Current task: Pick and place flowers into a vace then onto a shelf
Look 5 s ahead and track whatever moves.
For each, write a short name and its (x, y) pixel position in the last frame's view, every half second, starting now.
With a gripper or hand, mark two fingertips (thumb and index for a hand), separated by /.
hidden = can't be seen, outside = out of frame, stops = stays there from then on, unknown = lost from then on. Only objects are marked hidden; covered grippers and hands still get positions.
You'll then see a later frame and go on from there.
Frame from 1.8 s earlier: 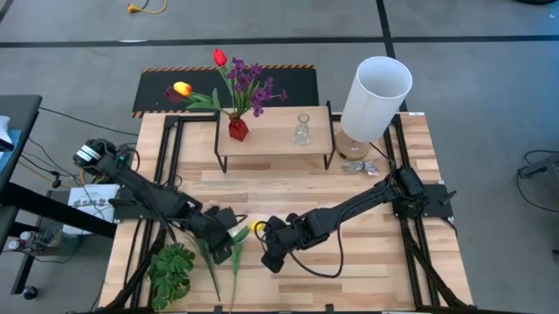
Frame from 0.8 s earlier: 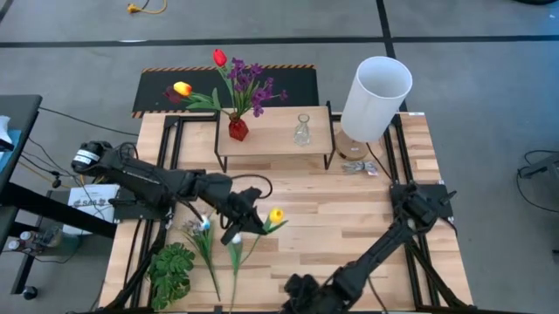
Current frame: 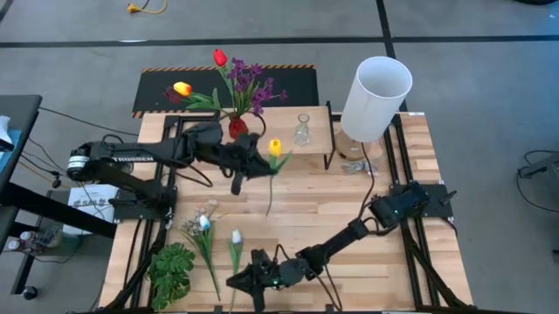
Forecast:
yellow tulip: (273, 172) (272, 152) (270, 147) (269, 152) (269, 157) (267, 161) (266, 164) (268, 166) (271, 182) (256, 208) (263, 181)
robot's left gripper: (277, 173)/(277, 173) (275, 146)/(275, 146) (272, 135)/(272, 135) (270, 142)/(270, 142) (271, 153)/(271, 153) (272, 165)/(272, 165) (272, 166)/(272, 166) (272, 168)/(273, 173) (251, 171)/(253, 183) (229, 176)/(230, 188) (220, 169)/(224, 181)
robot's right gripper: (227, 284)/(227, 282) (245, 227)/(245, 226) (270, 195)/(271, 195) (270, 174)/(276, 171) (266, 169)/(279, 164) (265, 170)/(272, 167) (268, 169)/(269, 169) (270, 170)/(270, 170) (273, 184)/(273, 184) (258, 217)/(258, 217) (258, 195)/(258, 195)

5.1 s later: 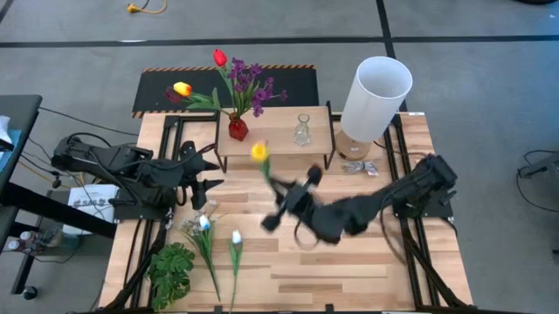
yellow tulip: (266, 173) (298, 78) (299, 62) (301, 63) (302, 70) (302, 81) (303, 91) stops
robot's left gripper: (221, 168)/(224, 180) (228, 173)/(232, 185) (230, 173)/(234, 184) (230, 173)/(234, 184) (230, 173)/(234, 185) (230, 174)/(234, 185) (230, 174)/(233, 185) (231, 185)/(232, 197) (225, 224)/(226, 233) (225, 241)/(233, 247) (228, 257)/(237, 262)
robot's right gripper: (265, 175)/(265, 175) (293, 91)/(293, 91) (296, 70)/(296, 70) (299, 75)/(299, 75) (297, 80)/(300, 79) (295, 90)/(303, 88) (287, 105)/(301, 101) (279, 149)/(291, 141) (281, 230)/(284, 223) (323, 256)/(326, 249) (337, 269)/(339, 261)

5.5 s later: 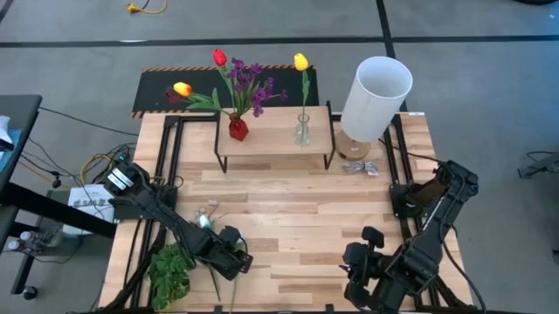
white tulip: (236, 265) (239, 267) (242, 269) (268, 263) (295, 242) (301, 230) (305, 220) (305, 219) (304, 217) (300, 206) (294, 182)
human hand: outside outside outside outside outside outside outside outside outside (486, 151)/(480, 160) (474, 95)/(470, 105)
robot's left gripper: (232, 256)/(241, 260) (237, 258)/(244, 262) (244, 262)/(244, 262) (274, 261)/(274, 261) (300, 241)/(300, 241) (305, 223)/(305, 223) (312, 216)/(312, 216) (312, 214)/(312, 214) (311, 213)/(311, 213) (304, 208)/(304, 208) (296, 179)/(296, 179)
robot's right gripper: (340, 266)/(343, 258) (339, 261)/(342, 254) (338, 260)/(341, 253) (351, 269)/(354, 261) outside (322, 303)/(318, 291) (335, 228)/(337, 219) (342, 191)/(343, 191) (346, 152)/(346, 152) (333, 186)/(333, 186) (323, 198)/(323, 198)

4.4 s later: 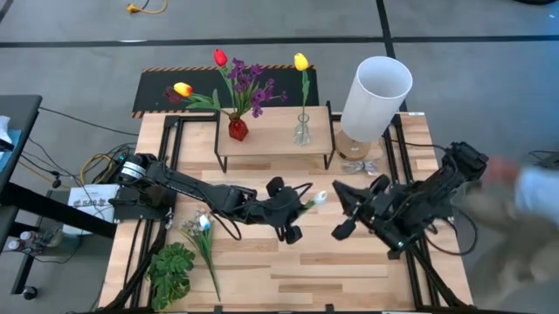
white tulip: (302, 211) (292, 188) (304, 162) (314, 175) (317, 179) (318, 182) (320, 182) (323, 159) (312, 117) (306, 93) (304, 86)
human hand: (487, 160)/(480, 169) (480, 115)/(477, 125) (449, 16)/(445, 25) outside outside outside outside outside outside outside outside
robot's left gripper: (307, 209)/(307, 209) (295, 186)/(295, 186) (303, 165)/(303, 165) (314, 175)/(314, 175) (318, 181)/(318, 181) (319, 184)/(319, 184) (315, 193)/(318, 200) (262, 185)/(266, 196) (246, 200)/(248, 211) (248, 212)/(249, 222) (250, 211)/(252, 221)
robot's right gripper: (334, 181)/(334, 181) (325, 199)/(325, 199) (320, 193)/(320, 193) (310, 191)/(317, 186) (311, 190)/(316, 186) (314, 187)/(315, 186) (316, 186)/(316, 186) (318, 169)/(318, 168) (312, 119)/(312, 119) (302, 93)/(303, 93) (303, 88)/(303, 88)

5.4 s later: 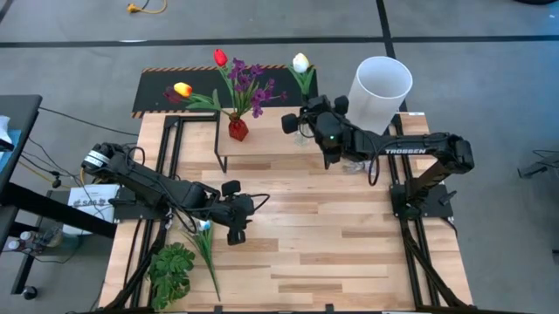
white tulip: (304, 88) (301, 102) stops
blue and white tulip: (208, 248) (208, 248) (208, 248) (208, 248) (208, 248) (208, 248) (209, 248) (214, 246) (224, 242) (235, 235) (255, 217)
sprig of small pale flowers: (204, 244) (204, 244) (204, 244) (204, 244) (204, 244) (204, 244) (205, 244) (211, 243) (220, 239) (231, 233) (249, 215)
robot's left gripper: (250, 211)/(251, 221) (250, 211)/(251, 221) (247, 210)/(248, 220) (235, 223)/(234, 233) (206, 251)/(197, 258) (211, 254)/(201, 258) (209, 250)/(200, 254) (208, 252)/(207, 252) (213, 250)/(213, 250) (233, 241)/(233, 241) (251, 221)/(251, 221)
robot's right gripper: (303, 93)/(303, 93) (302, 96)/(306, 94) (295, 107)/(306, 103) (294, 135)/(305, 129) (292, 172)/(301, 165) (293, 178)/(301, 171) (294, 178)/(301, 171) (294, 178)/(301, 171) (294, 178)/(301, 171) (295, 178)/(302, 172) (297, 223)/(302, 218)

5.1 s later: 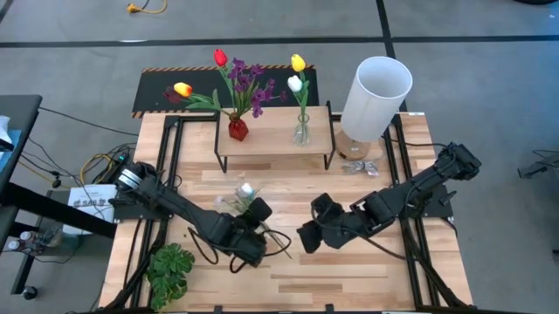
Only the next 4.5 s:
blue and white tulip: (259, 214) (268, 222) (279, 222) (287, 217) stops
sprig of small pale flowers: (252, 212) (259, 224) (264, 225) (265, 223) (266, 221) (267, 221) (268, 221) (269, 220) (269, 216) (269, 214)
robot's left gripper: (255, 219)/(255, 219) (262, 228)/(262, 228) (268, 229)/(268, 229) (268, 230)/(268, 230) (269, 227)/(269, 227) (271, 229)/(271, 229) (273, 226)/(273, 226) (274, 226)/(274, 226) (276, 223)/(274, 225) (272, 219)/(268, 225)
robot's right gripper: (297, 229)/(302, 225) (282, 240)/(285, 237) (281, 235)/(284, 231) (279, 237)/(282, 233) (277, 240)/(280, 236) (274, 232)/(277, 229) (274, 232)/(277, 230) (275, 231)/(276, 230) (275, 228)/(275, 227) (275, 226)/(275, 226)

